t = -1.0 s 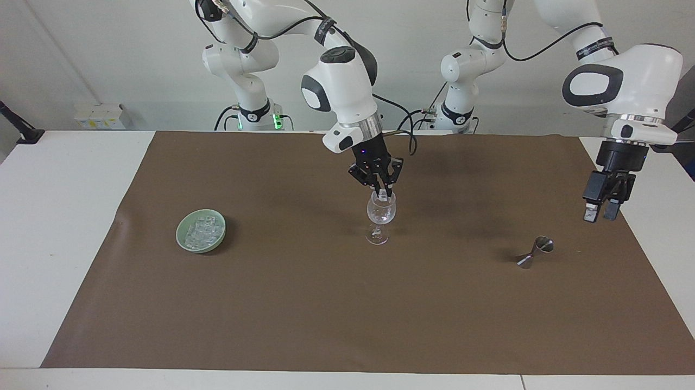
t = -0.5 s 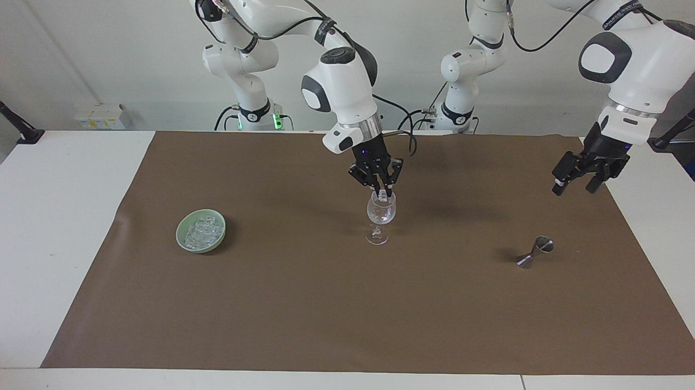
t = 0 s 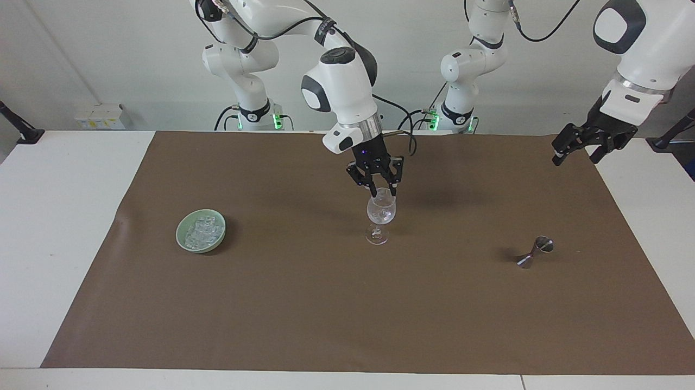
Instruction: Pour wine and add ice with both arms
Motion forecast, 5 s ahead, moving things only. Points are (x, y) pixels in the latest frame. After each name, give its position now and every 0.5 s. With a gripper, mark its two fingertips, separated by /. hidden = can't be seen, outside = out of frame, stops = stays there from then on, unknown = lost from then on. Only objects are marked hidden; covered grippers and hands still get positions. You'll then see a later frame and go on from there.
robot's right gripper: (375, 196)/(393, 195) (369, 192)/(401, 189) (323, 181)/(359, 184) (281, 173)/(317, 180) (229, 163)/(266, 172) (178, 152)/(216, 158) (148, 133)/(187, 139) (143, 131)/(180, 136) (154, 130)/(191, 133) stops

